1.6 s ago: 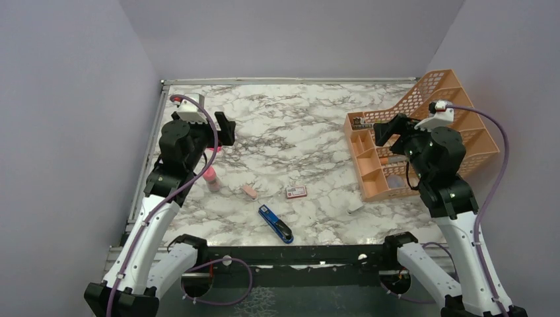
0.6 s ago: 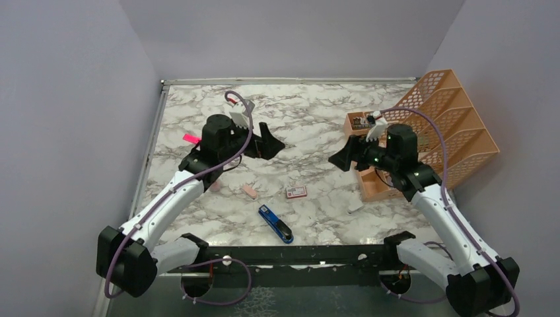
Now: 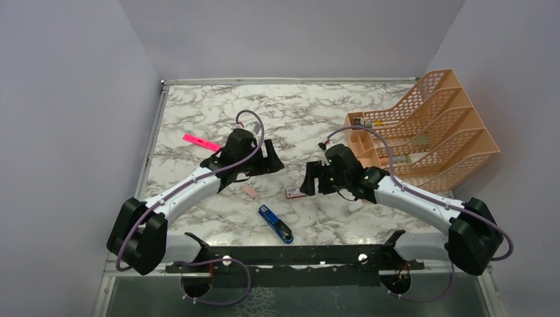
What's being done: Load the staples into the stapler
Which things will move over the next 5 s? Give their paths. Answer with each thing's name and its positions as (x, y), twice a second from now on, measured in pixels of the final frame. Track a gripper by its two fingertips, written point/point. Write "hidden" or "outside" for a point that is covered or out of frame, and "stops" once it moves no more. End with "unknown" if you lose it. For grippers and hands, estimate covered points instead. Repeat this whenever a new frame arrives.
robot's left gripper: (267, 168)/(283, 166) (273, 184)/(286, 179) (283, 186)/(290, 183) (282, 189)/(289, 186) (281, 183)/(287, 181) (278, 181)/(284, 178) (280, 187)/(289, 183) (284, 188)/(291, 184) (289, 188)/(293, 186) stops
robot's right gripper: (301, 189)/(317, 186) (303, 188)/(313, 188) (304, 192)/(311, 191) (299, 188)/(310, 187) (296, 185)/(308, 172) (297, 199)/(299, 180) (293, 193)/(292, 181) (295, 198)/(295, 184) (295, 196)/(294, 186) (294, 196)/(293, 185) (293, 181)/(299, 164)

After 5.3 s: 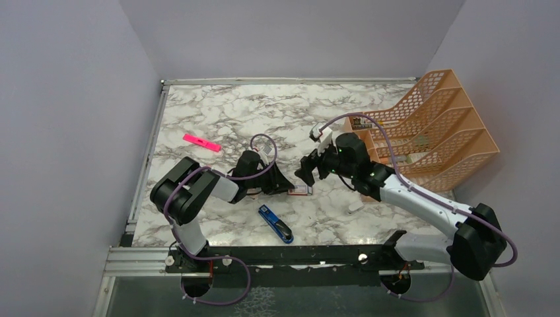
red and white staple box sleeve: (298, 190) (298, 190) (298, 190) (298, 190) (298, 190) (298, 190) (298, 190) (290, 178) (288, 163) (287, 159) (287, 157)
inner tray of silver staples: (304, 190) (304, 190) (304, 190) (304, 190) (304, 190) (304, 190) (304, 190) (307, 177) (312, 168) stops
robot's left gripper: (291, 188)/(294, 186) (291, 188)/(293, 187) (291, 189)/(292, 188) (291, 189)/(293, 188) (292, 188)/(293, 188) (293, 188)/(293, 187) (292, 187)/(292, 187) (284, 174)/(284, 174) (282, 161)/(282, 161) (263, 145)/(274, 143) (238, 135)/(253, 134)
robot's right gripper: (296, 173)/(311, 156) (302, 178)/(318, 173) (305, 184)/(318, 182) (305, 189)/(321, 186) (312, 190)/(319, 189) (315, 190)/(318, 190) (317, 189)/(318, 189) (320, 177)/(320, 177) (326, 169)/(334, 169) (318, 158)/(335, 158) (294, 184)/(312, 176)

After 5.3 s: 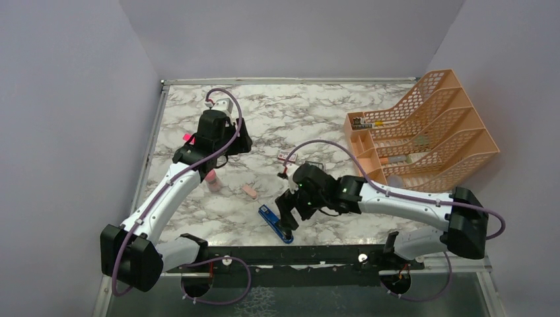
blue and black stapler: (276, 223) (277, 221) (283, 210) (286, 196) (284, 193) (284, 192) (286, 190) (290, 186) (293, 185) (294, 189) (296, 191)
robot's left gripper: (233, 143)/(251, 141) (233, 144)/(251, 141) (237, 148)/(256, 145) (261, 174)/(274, 173) (271, 196)/(278, 194) (280, 197)/(283, 195) (282, 196)/(282, 196) (284, 194)/(284, 194) (286, 200)/(286, 200) stops
robot's right gripper: (282, 223)/(298, 207) (284, 238)/(294, 229) (290, 222)/(298, 219) (291, 203)/(298, 202) (288, 200)/(294, 200) (287, 200)/(293, 200) (293, 196)/(300, 196) (301, 170)/(308, 170) (301, 152)/(309, 153) (296, 161)/(313, 164) (304, 154)/(323, 160)

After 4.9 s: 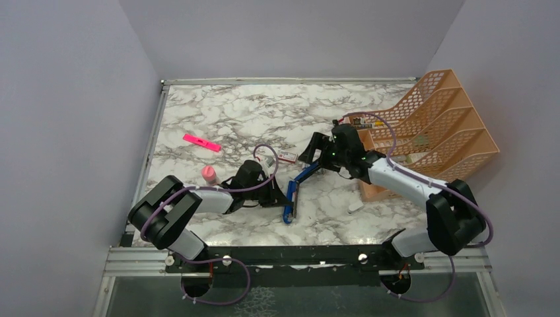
robot's right gripper: (300, 158)/(319, 163) (310, 164)/(327, 171) (303, 176)/(319, 180) (292, 215)/(306, 215) (294, 213)/(300, 214) (311, 186)/(318, 188) (311, 153)/(318, 154) (306, 159)/(318, 162) (299, 170)/(312, 176) (292, 179)/(302, 183) (291, 179)/(297, 181)

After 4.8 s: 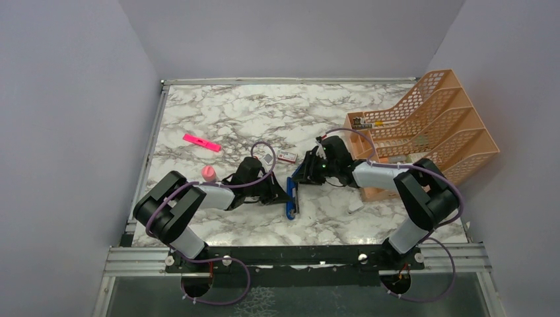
blue and black stapler: (296, 187) (294, 185) (292, 182) (289, 180) (279, 165) (276, 154) stops
robot's left gripper: (291, 199)/(291, 199) (291, 199)/(291, 199) (288, 199)/(290, 198) (273, 181)/(283, 176) (218, 137)/(233, 130) (211, 137)/(227, 130) (214, 138)/(234, 131) (213, 137)/(234, 130) (211, 140)/(232, 132) stops
robot's right gripper: (292, 180)/(299, 182) (289, 179)/(295, 181) (287, 180)/(291, 180) (286, 176)/(291, 175) (273, 160)/(278, 159) (267, 150)/(278, 148) (265, 144)/(283, 141) (256, 181)/(268, 170) (248, 199)/(258, 189) (249, 197)/(254, 192) (251, 197)/(255, 193)

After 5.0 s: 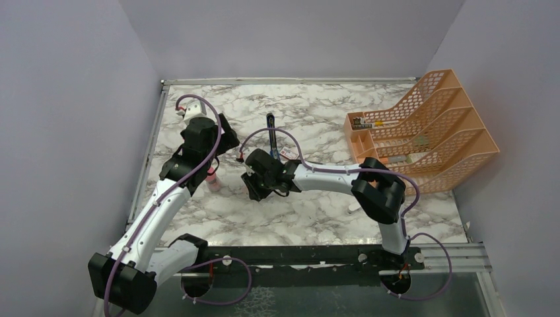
small pink stapler: hidden (287, 177) (285, 175) (286, 173) (288, 172) (290, 172) (291, 169) (290, 168) (290, 167) (289, 167) (275, 177)
robot's left gripper: (212, 142)/(234, 133) (227, 154)/(248, 147) (268, 183)/(280, 181) (278, 182)/(288, 180) (284, 180)/(285, 180) (281, 177)/(281, 177) (281, 177)/(281, 177) (283, 176)/(283, 176) (286, 174)/(286, 174) (286, 174)/(286, 174) (254, 160)/(268, 161)
robot's right gripper: (251, 197)/(255, 194) (275, 190)/(279, 189) (288, 177)/(290, 179) (289, 175)/(292, 177) (289, 177)/(292, 179) (296, 174)/(299, 176) (304, 162)/(309, 165) (298, 162)/(310, 169) (289, 162)/(298, 168) (289, 162)/(293, 165) (275, 165)/(281, 166)

